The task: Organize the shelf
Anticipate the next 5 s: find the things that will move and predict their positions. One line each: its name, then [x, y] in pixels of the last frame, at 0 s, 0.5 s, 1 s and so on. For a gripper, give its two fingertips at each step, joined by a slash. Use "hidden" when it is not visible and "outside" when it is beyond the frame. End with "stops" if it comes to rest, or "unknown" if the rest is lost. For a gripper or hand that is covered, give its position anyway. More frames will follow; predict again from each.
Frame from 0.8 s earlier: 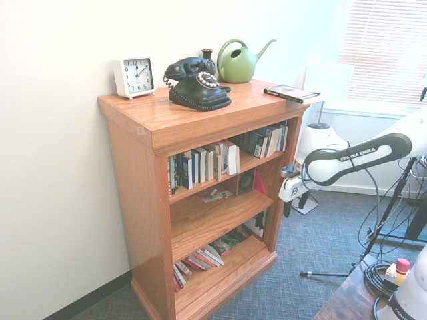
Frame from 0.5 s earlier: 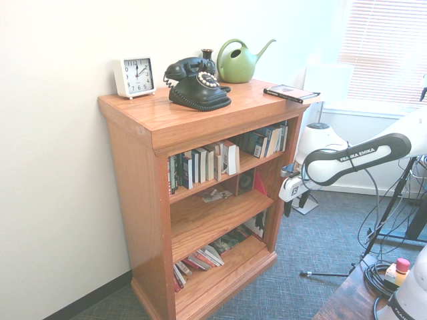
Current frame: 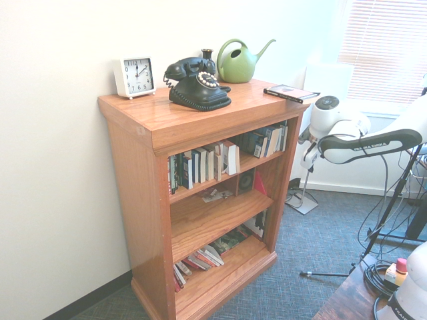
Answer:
black paperback book: [292, 94] [292, 94] [292, 94] [292, 94] [292, 94] [292, 94] [292, 94] [293, 93] [306, 93] [326, 111] [306, 139]
robot gripper: [304, 171]/[313, 163] [314, 128]/[320, 113] [306, 116]/[311, 100] [301, 109]/[304, 93] [299, 109]/[302, 92] [297, 108]/[300, 92] [297, 104]/[299, 93] [299, 99]/[300, 95] [311, 98]/[313, 94] [330, 115]/[333, 112] [310, 142]/[313, 140]

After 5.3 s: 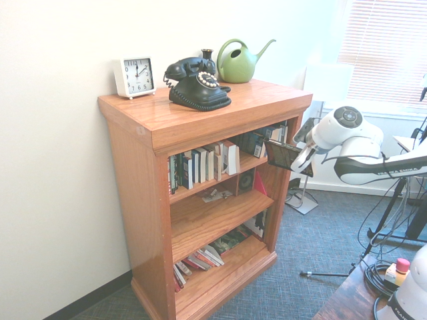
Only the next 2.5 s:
black paperback book: [288, 157] [267, 159] [254, 159] [246, 158] [242, 156] [240, 156]
robot gripper: [292, 159]/[296, 157] [270, 161]/[273, 158] [256, 160]/[260, 157] [249, 158]/[252, 156] [245, 156]/[248, 154] [239, 158]/[251, 152]

